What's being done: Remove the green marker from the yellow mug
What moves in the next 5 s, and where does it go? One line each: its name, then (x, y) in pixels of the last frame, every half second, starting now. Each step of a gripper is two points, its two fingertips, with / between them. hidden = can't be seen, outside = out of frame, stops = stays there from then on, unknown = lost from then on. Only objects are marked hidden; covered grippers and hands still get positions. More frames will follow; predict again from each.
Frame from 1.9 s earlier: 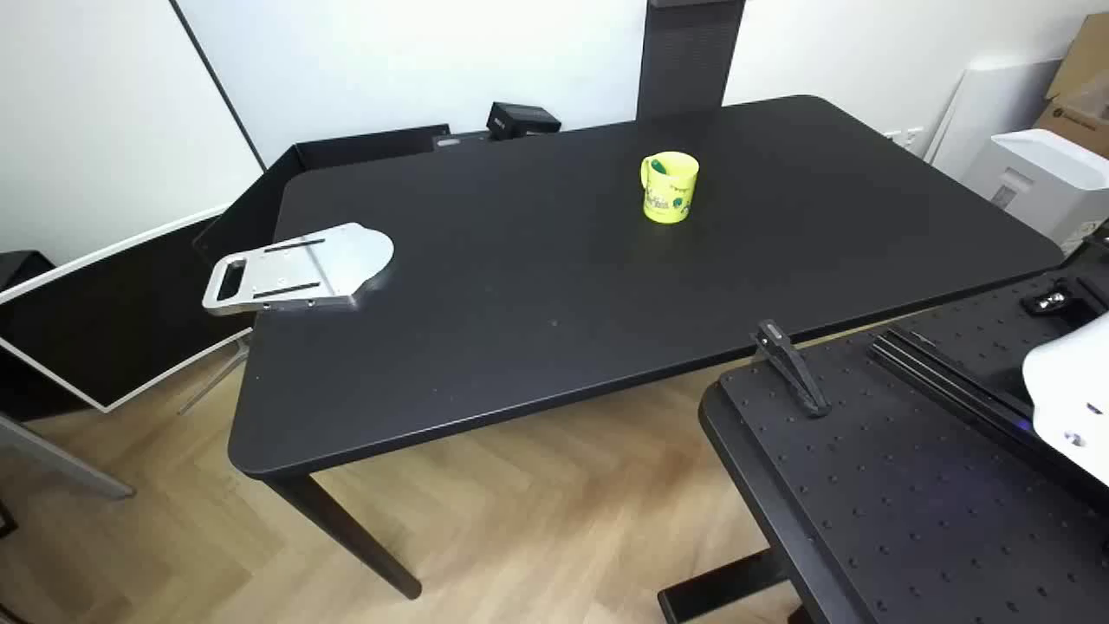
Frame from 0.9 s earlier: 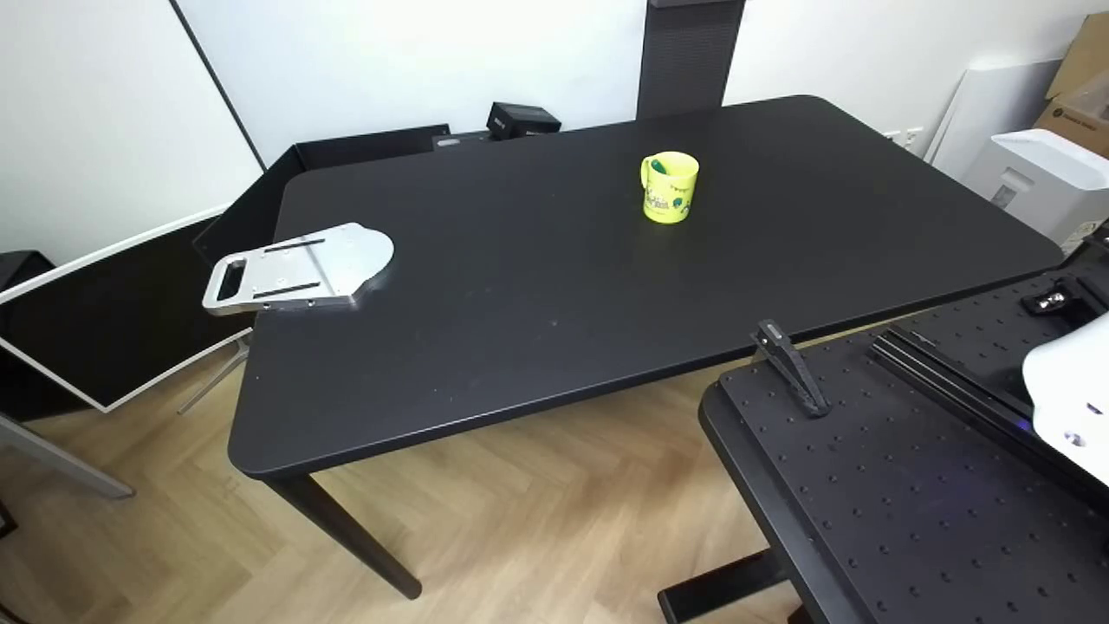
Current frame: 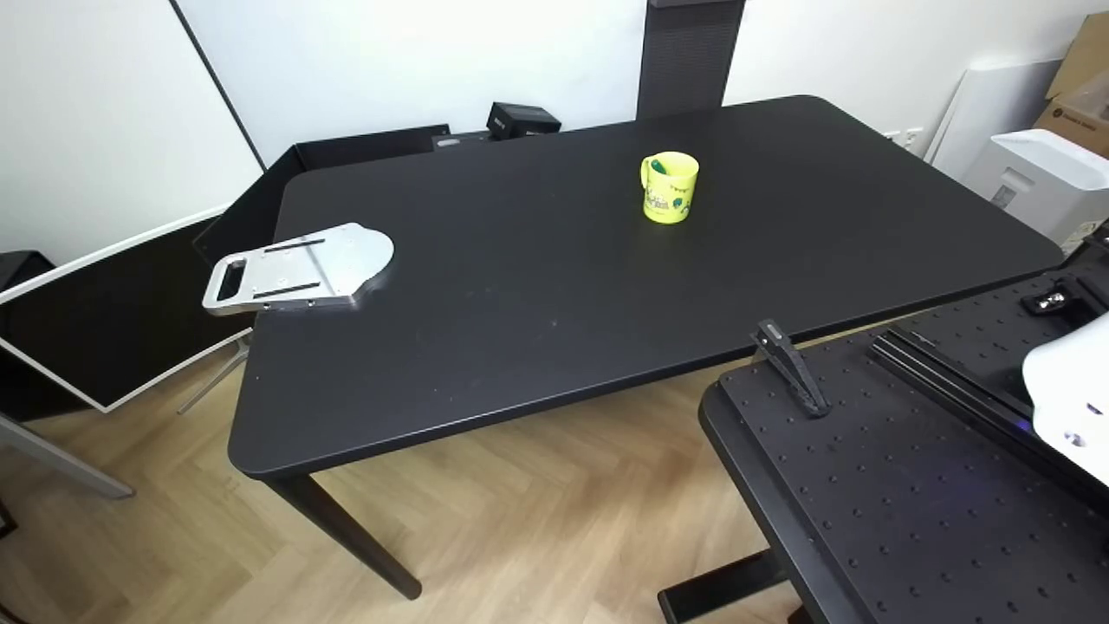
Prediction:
gripper: outside outside outside outside outside/(748, 7) outside/(748, 7) outside/(744, 17) (716, 6)/(715, 35) (680, 37)/(681, 66) (657, 69)/(659, 99) (653, 101)/(655, 130)

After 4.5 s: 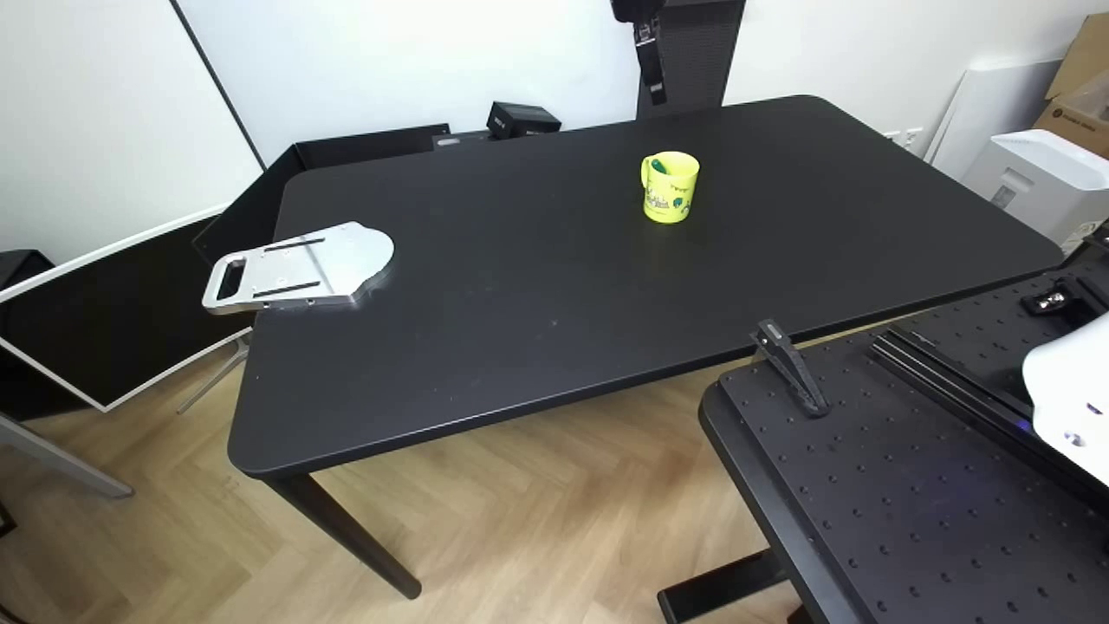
gripper: (656, 71)/(658, 101) (652, 103)/(654, 132) (648, 130)/(650, 157) (646, 137)/(649, 165) (648, 137)/(651, 164) (652, 137)/(655, 163) (653, 138)/(656, 164) (654, 146)/(657, 172) (658, 165)/(661, 182) stops

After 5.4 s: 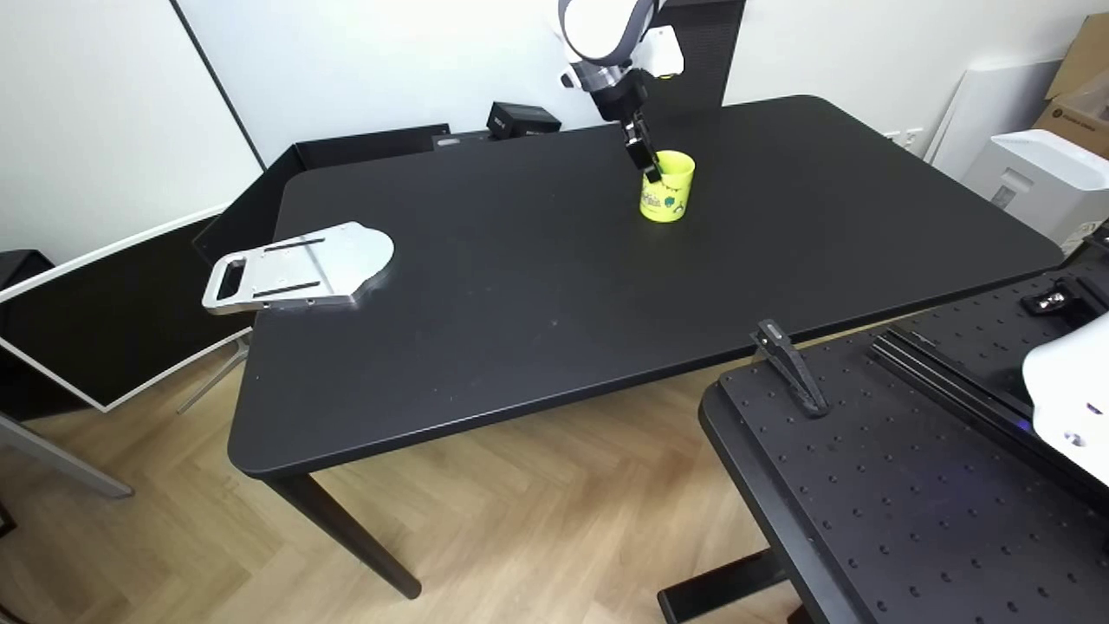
green marker: (667, 185) (667, 185) (670, 172) (674, 157) (677, 142) (684, 153) (691, 168) (704, 204) (708, 232) (697, 239) (696, 236)
gripper: (651, 163)/(654, 179) (652, 167)/(653, 173) (650, 162)/(651, 168) (656, 135)/(657, 140) (663, 120)/(664, 125) (668, 123)/(670, 128) (673, 151)/(676, 156) (686, 191)/(689, 196) (694, 215)/(697, 219) (682, 212)/(694, 225) (647, 193)/(663, 216)

